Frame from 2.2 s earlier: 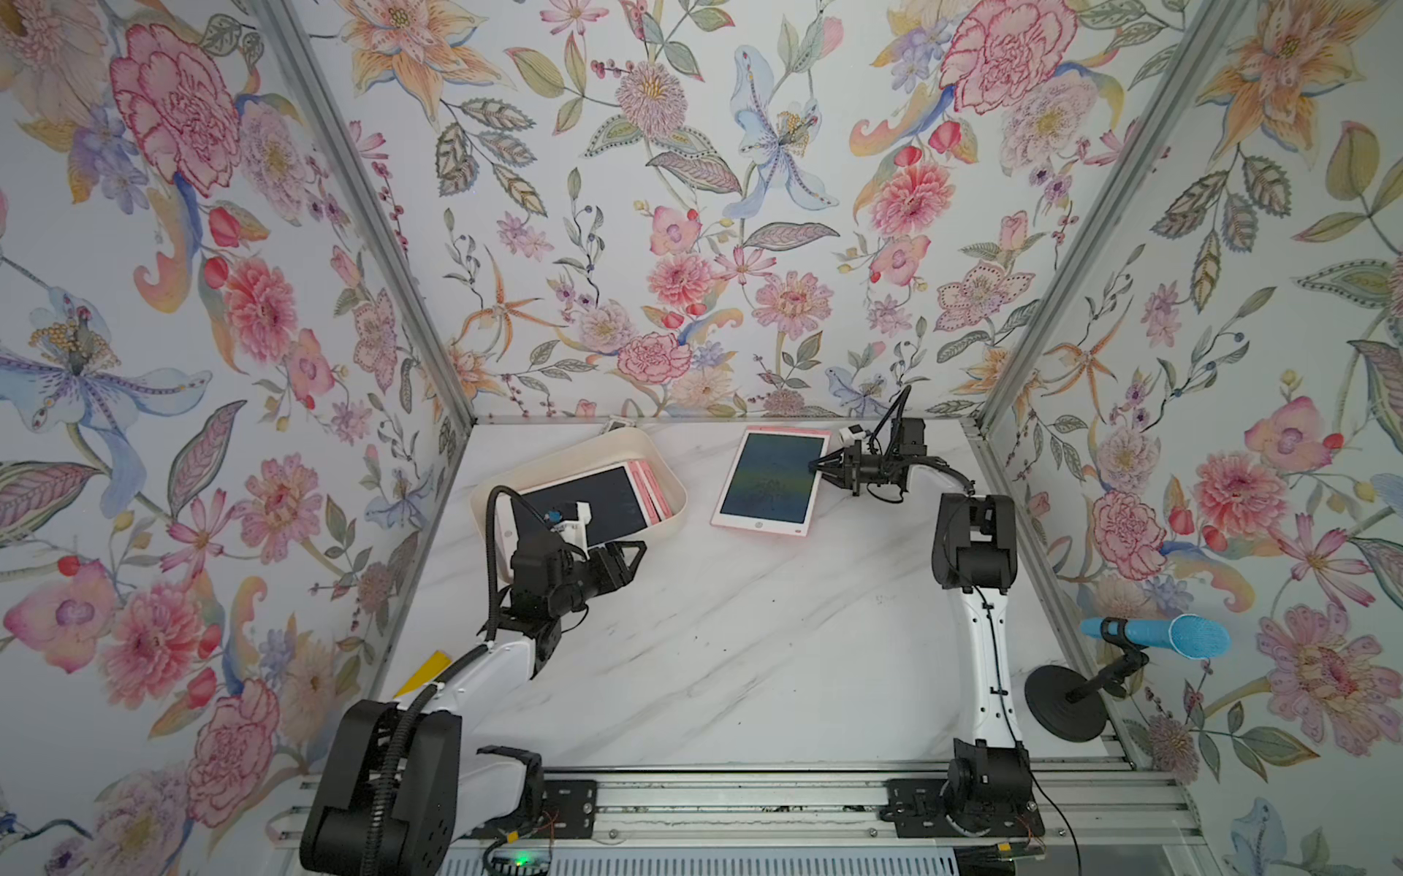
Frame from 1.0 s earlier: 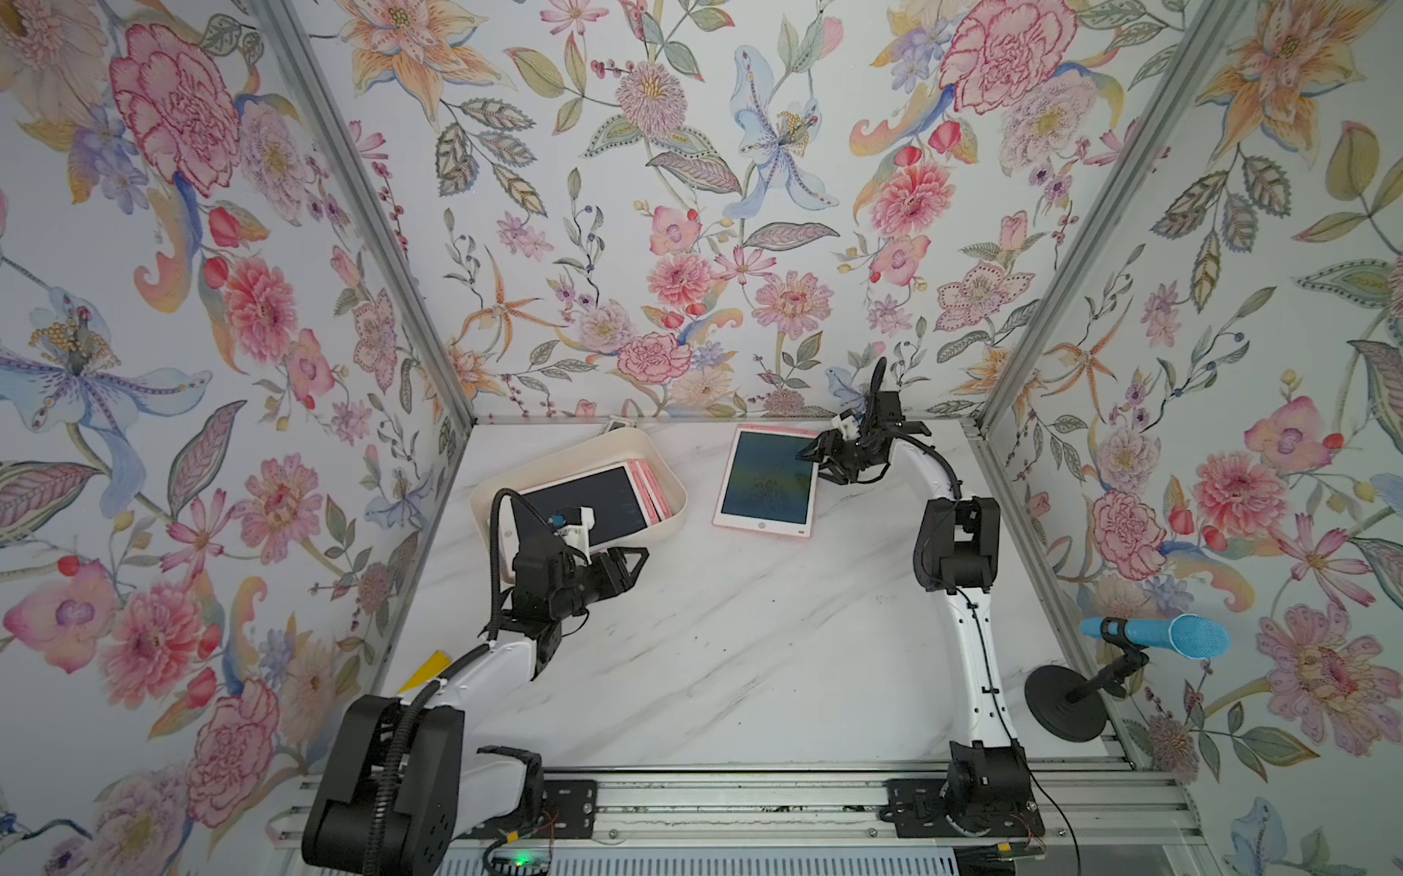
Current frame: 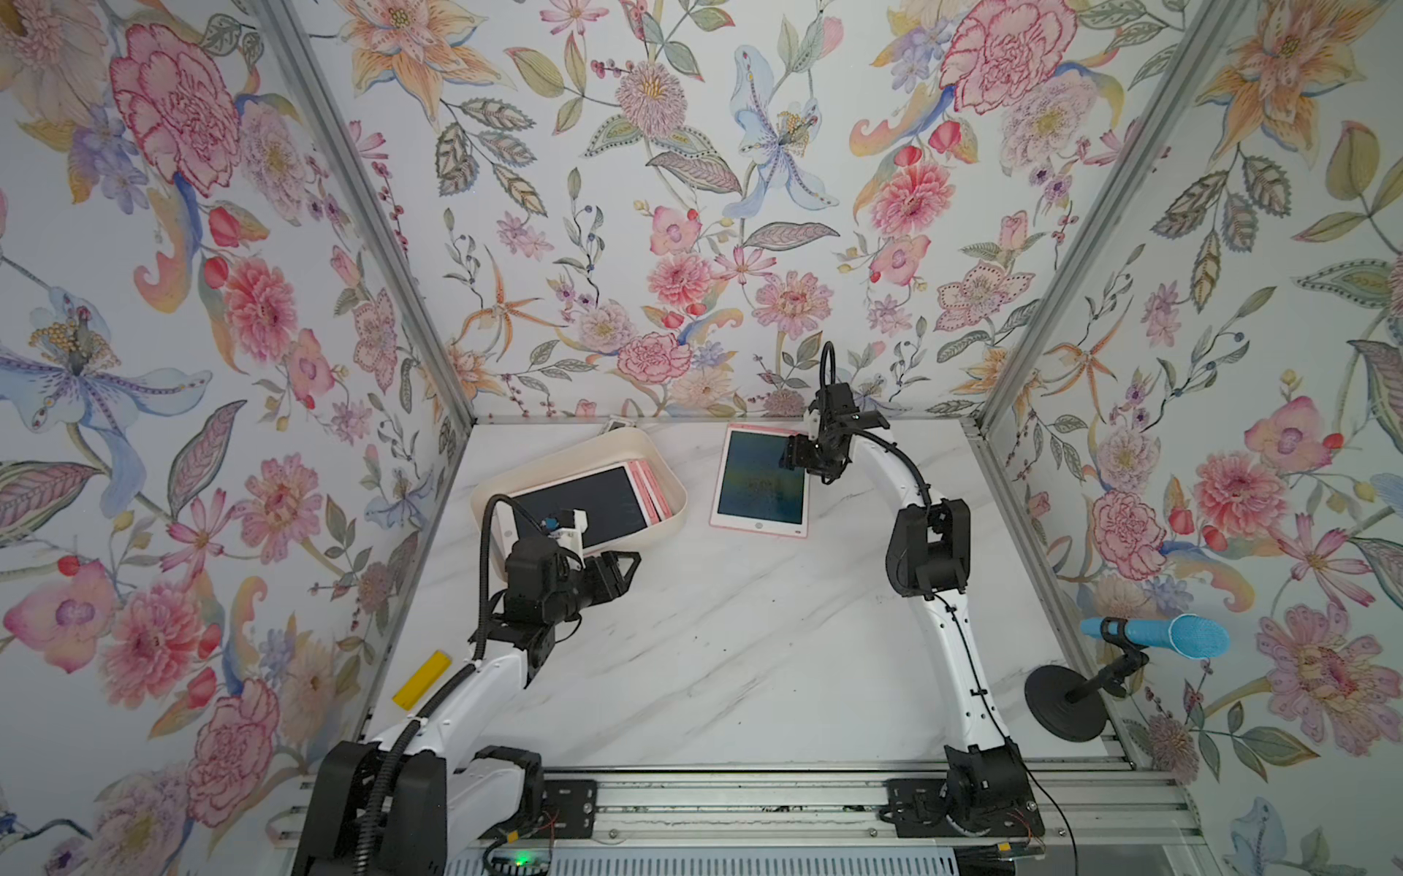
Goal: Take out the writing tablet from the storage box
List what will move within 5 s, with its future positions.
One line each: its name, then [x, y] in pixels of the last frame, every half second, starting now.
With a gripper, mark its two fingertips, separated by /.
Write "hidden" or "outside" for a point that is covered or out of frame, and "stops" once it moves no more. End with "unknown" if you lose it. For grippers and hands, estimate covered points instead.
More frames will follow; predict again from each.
robot's left gripper: [615, 564]/[638, 557] [585, 544]/[610, 536] [546, 536]/[575, 524] [511, 522]/[540, 506] [496, 520]/[525, 505] [493, 521]/[522, 507] [492, 520]/[522, 508] [497, 523]/[526, 511] [503, 525]/[531, 512] stops
robot's right gripper: [780, 465]/[809, 471] [770, 473]/[803, 473] [766, 457]/[801, 451] [669, 468]/[699, 458] [638, 484]/[667, 474] stops

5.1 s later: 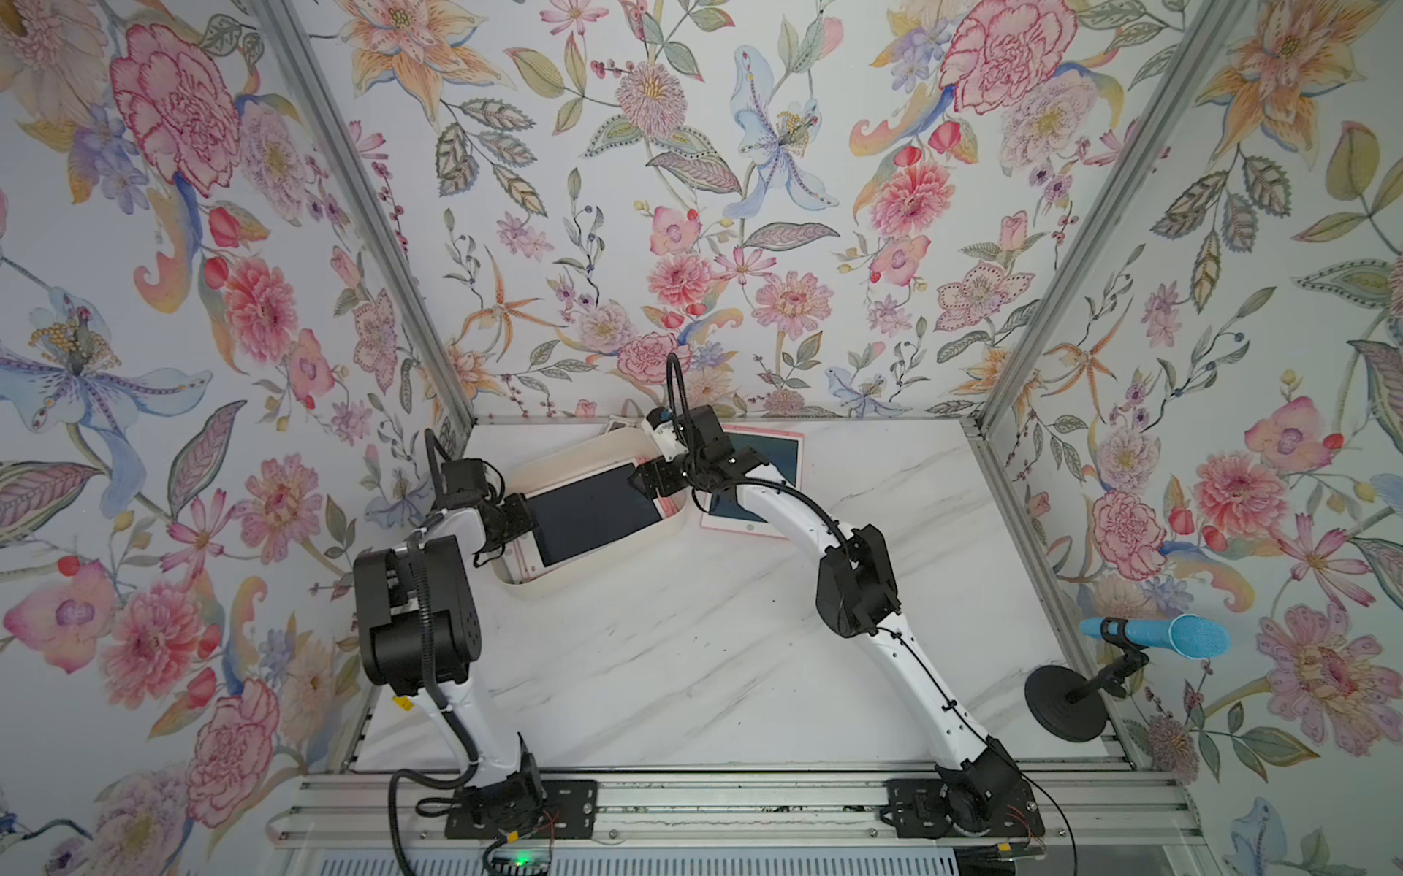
pink tablet with black screen: [590, 515] [590, 515] [590, 515] [589, 515] [586, 516] [570, 529] [550, 550] stops
cream storage box: [579, 504] [579, 504] [579, 504] [579, 504] [577, 505] [563, 518] [544, 541] stops
robot's left gripper: [508, 527]/[533, 514] [510, 530]/[535, 517] [510, 529]/[534, 516] [510, 529]/[535, 516] [510, 538]/[535, 524] [505, 573]/[530, 556] [492, 596]/[518, 574] [456, 573]/[484, 551] [468, 582]/[494, 561] [466, 573]/[492, 553] [471, 571]/[495, 552]
robot's right gripper: [631, 481]/[659, 468] [643, 480]/[673, 463] [664, 470]/[691, 455] [664, 476]/[689, 465] [648, 494]/[668, 484] [637, 512]/[655, 502] [621, 540]/[641, 527] [629, 523]/[647, 511] stops

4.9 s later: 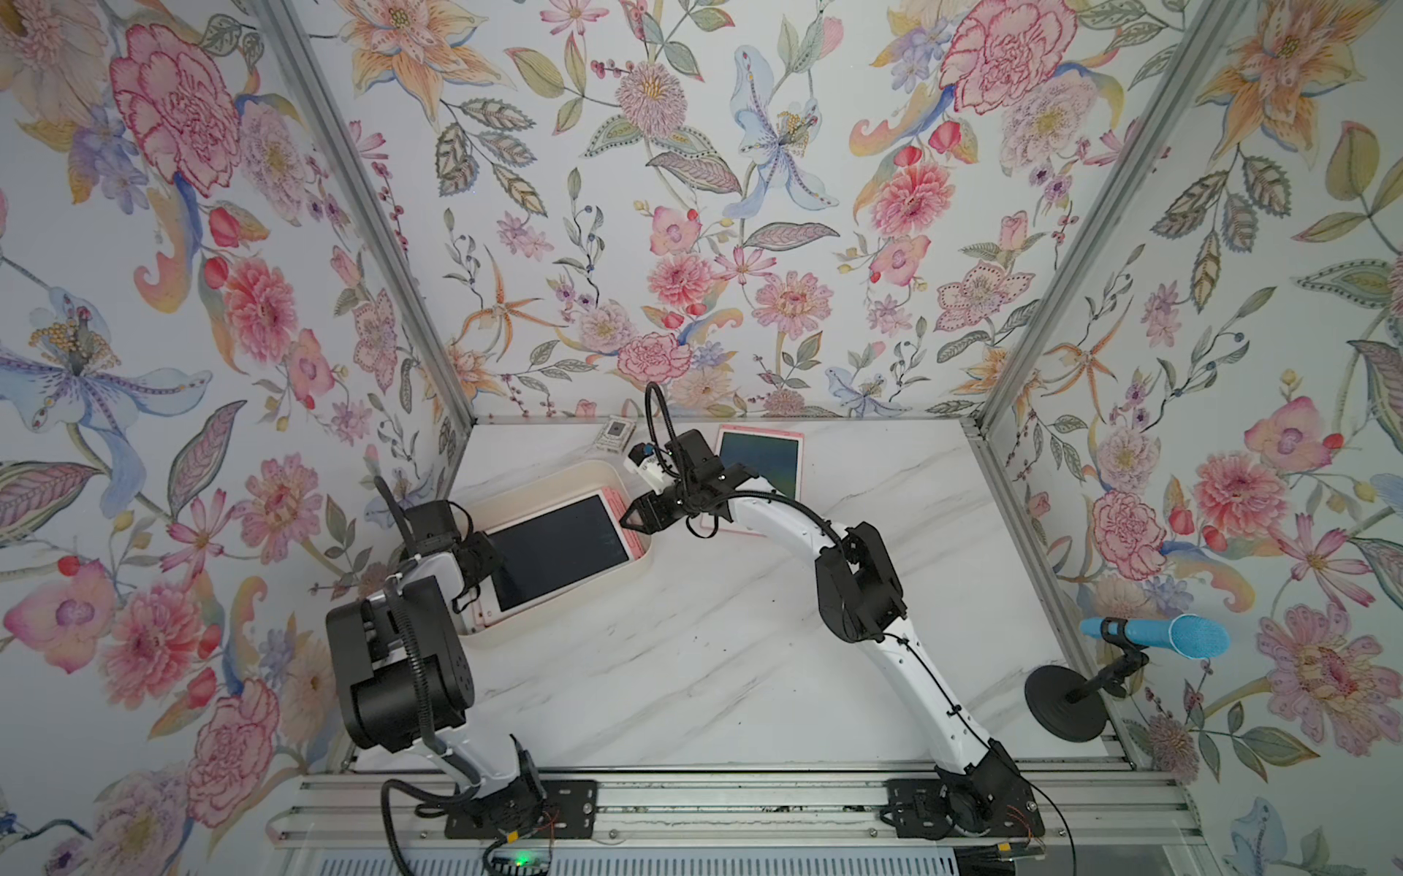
pink tablet with black screen: [550, 550] [550, 550] [557, 547] [564, 544] [570, 540] [573, 538] stops
robot's left gripper: [471, 571]/[495, 552] [472, 569]/[495, 552] [482, 561]/[500, 548] [494, 559]/[507, 549] [496, 557]/[507, 547] [499, 552]/[509, 543] [501, 554]/[511, 545] [501, 544]/[509, 536] [501, 538]/[509, 529] [503, 530]/[507, 523] [528, 544]/[532, 536]

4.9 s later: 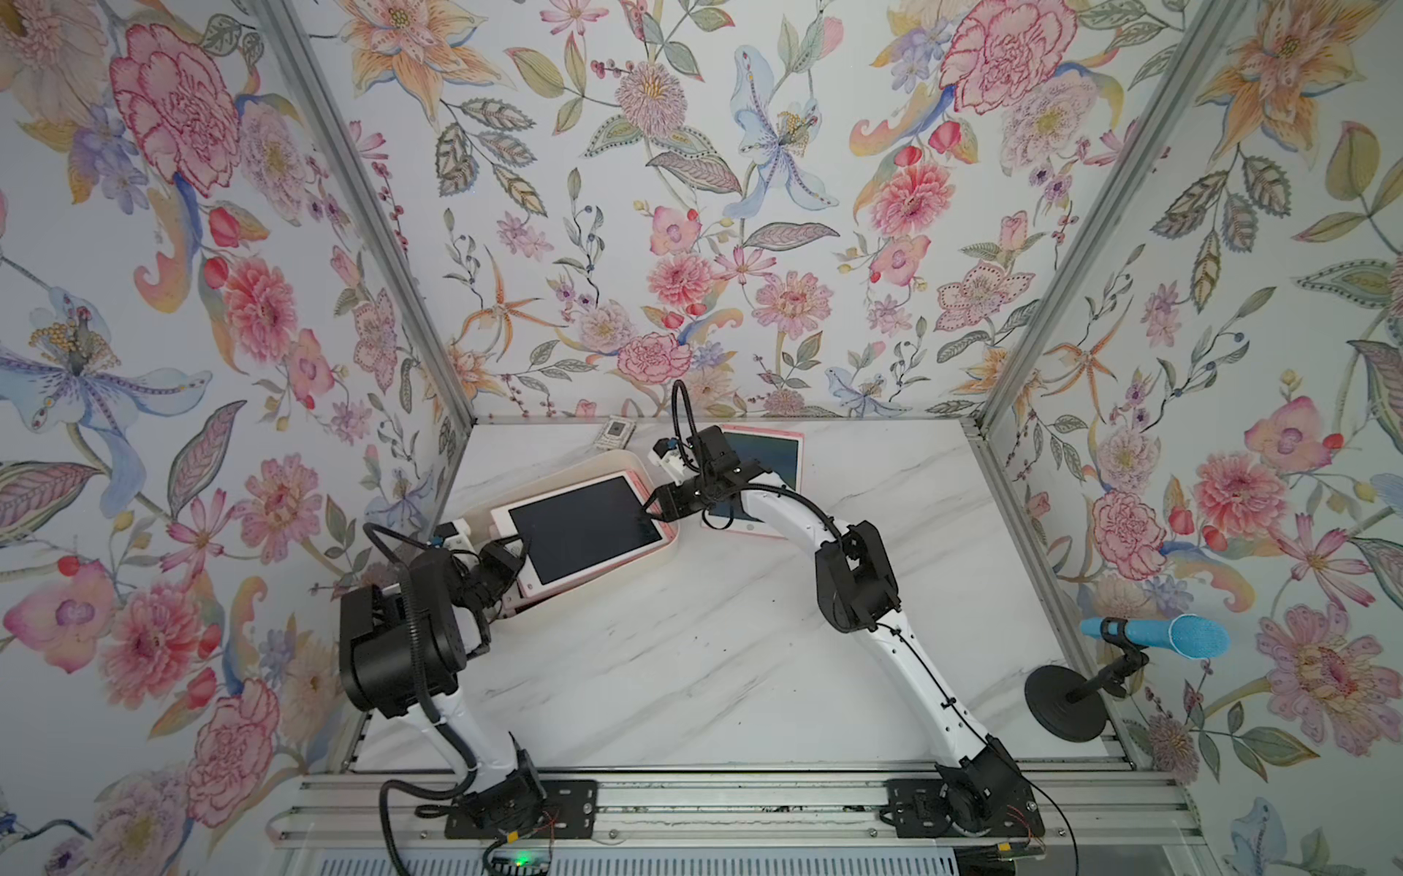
robot's left gripper: [527, 542]/[531, 535] [529, 552]/[536, 542] [513, 562]/[526, 547] [493, 566]/[508, 551] [493, 570]/[509, 555] [497, 572]/[512, 557] [497, 564]/[511, 550] [503, 559]/[516, 547] [509, 551]/[516, 544] [515, 535]/[519, 530] [515, 511]/[516, 509]
robot's right gripper: [639, 515]/[653, 510] [638, 515]/[653, 510] [629, 523]/[646, 516] [628, 523]/[646, 516] [628, 523]/[646, 516] [629, 524]/[646, 517] [629, 524]/[646, 517] [629, 523]/[646, 516] [631, 524]/[648, 518] [640, 518]/[660, 510] [656, 468]/[678, 460]

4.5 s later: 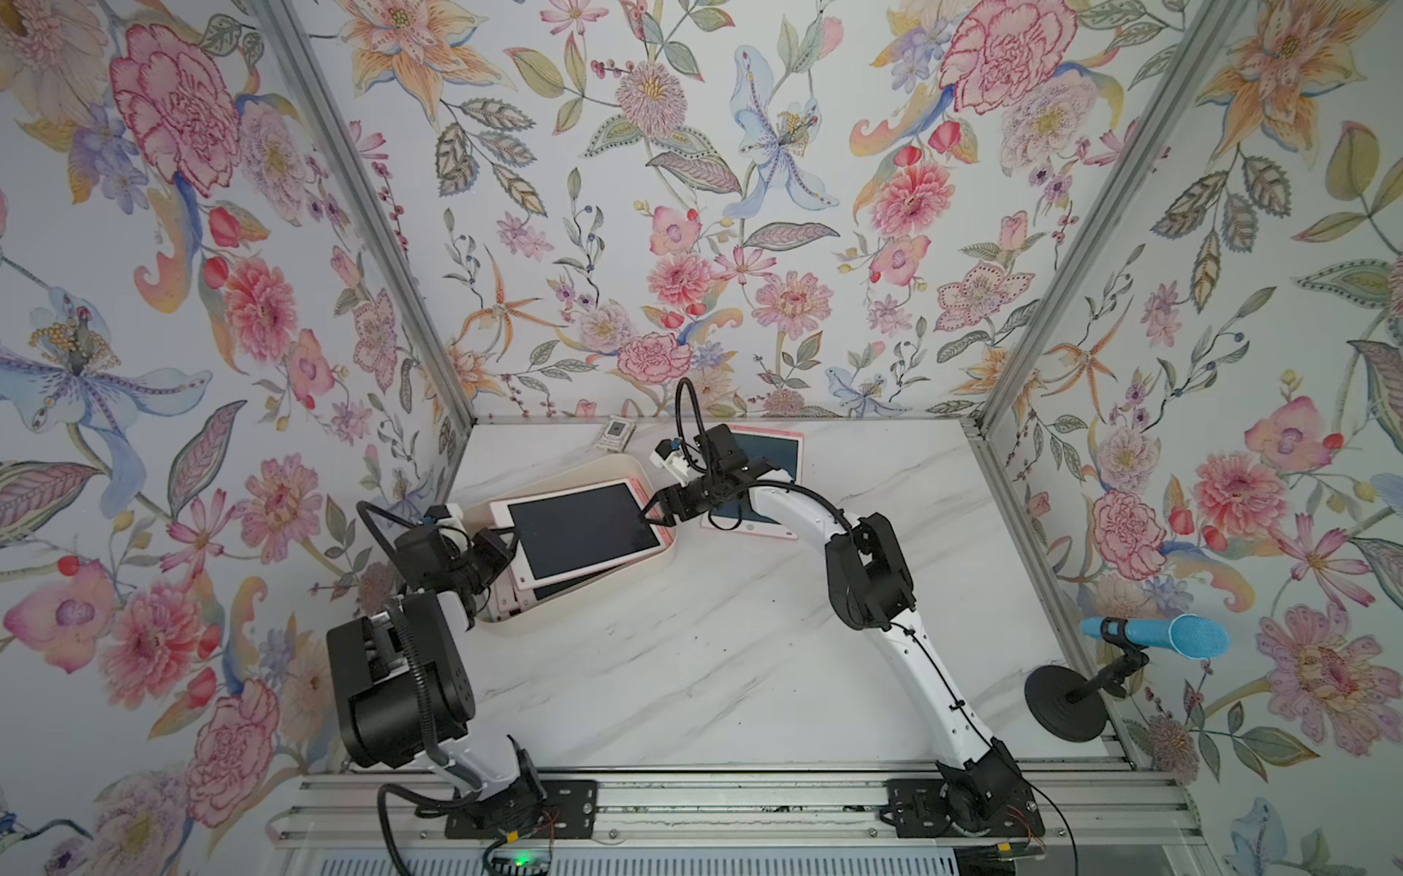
pink tablet with black screen: [581, 530] [567, 524] [554, 518] [550, 515] [561, 516] [572, 516] [580, 515] [591, 515] [608, 509] [636, 499] [677, 485]
robot's left gripper: [515, 535]/[519, 530] [515, 511]/[516, 509] [513, 514]/[514, 513] [478, 508]/[479, 506] [481, 521]/[481, 519] [513, 530]/[513, 529] [517, 529]/[517, 527] [530, 530]/[530, 528] [553, 534]/[553, 533] [582, 546]/[584, 537] [589, 542]/[592, 532]
robot's right gripper: [640, 518]/[660, 510] [656, 468]/[678, 460] [652, 509]/[675, 501] [645, 527]/[668, 521] [653, 529]/[668, 535] [631, 540]/[642, 548] [630, 544]/[639, 553] [630, 533]/[636, 541] [644, 520]/[647, 525] [668, 500]/[668, 502] [700, 488]/[701, 490]

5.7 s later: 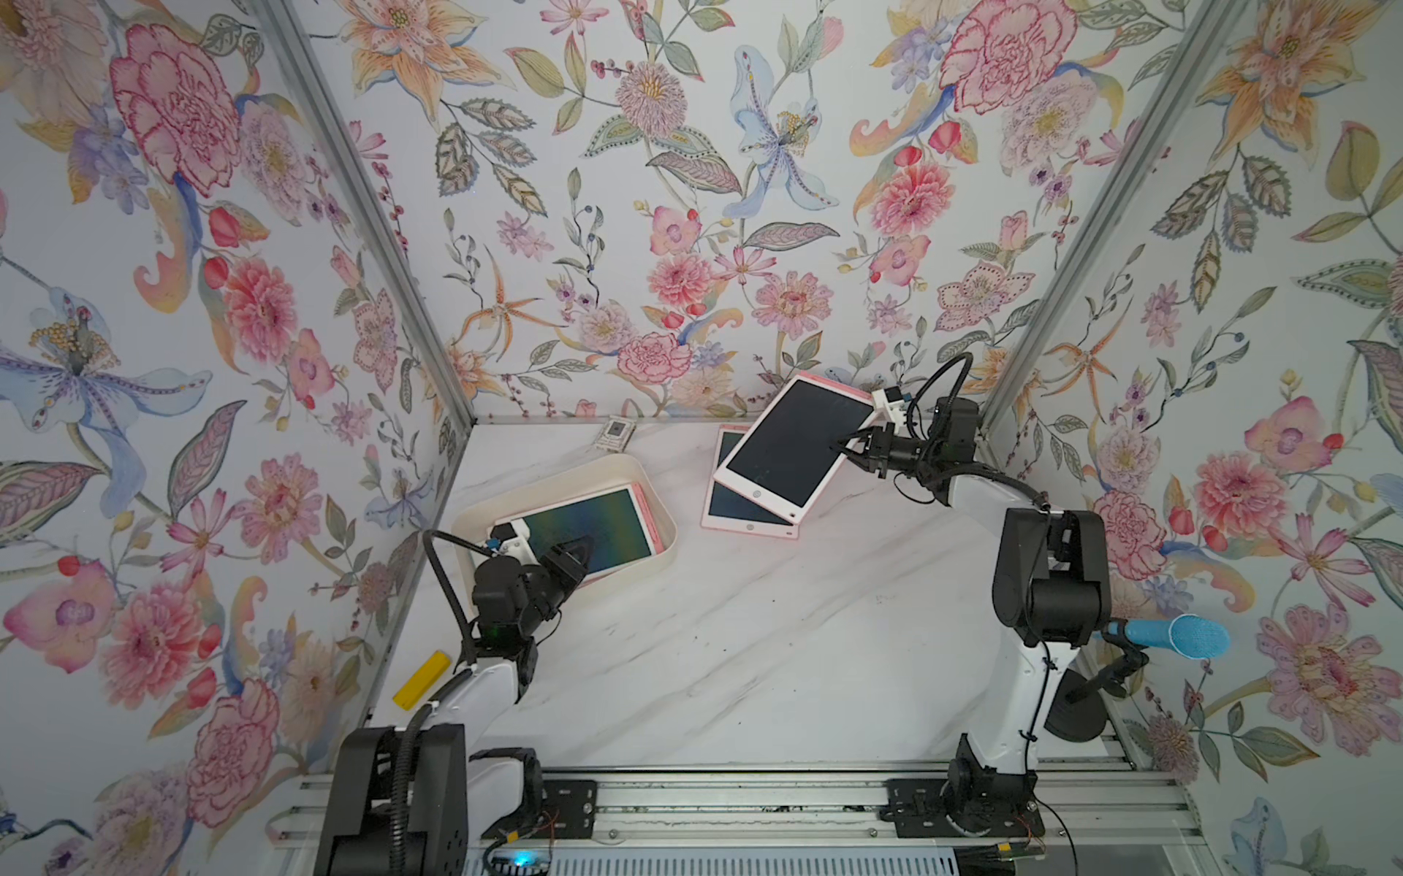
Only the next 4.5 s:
pink tablet with black screen: [796, 445] [833, 471] [847, 488] [860, 506] [867, 514] [867, 512] [862, 509] [857, 506] stops
robot's left gripper: [584, 548]/[591, 538] [580, 561]/[588, 553] [584, 568]/[593, 560] [586, 559]/[596, 551] [644, 522]/[657, 518] [734, 505]/[748, 506] [772, 513]/[787, 514] [797, 507]/[813, 509] [801, 507]/[818, 510] [812, 499]/[829, 502]
robot's right gripper: [829, 442]/[829, 443] [866, 462]/[867, 464] [888, 484]/[889, 486] [896, 508]/[897, 510] [901, 511]/[906, 518] [901, 508]/[909, 519] [889, 497]/[903, 512] [887, 483]/[903, 497] [882, 475]/[898, 490] [877, 465]/[892, 480]

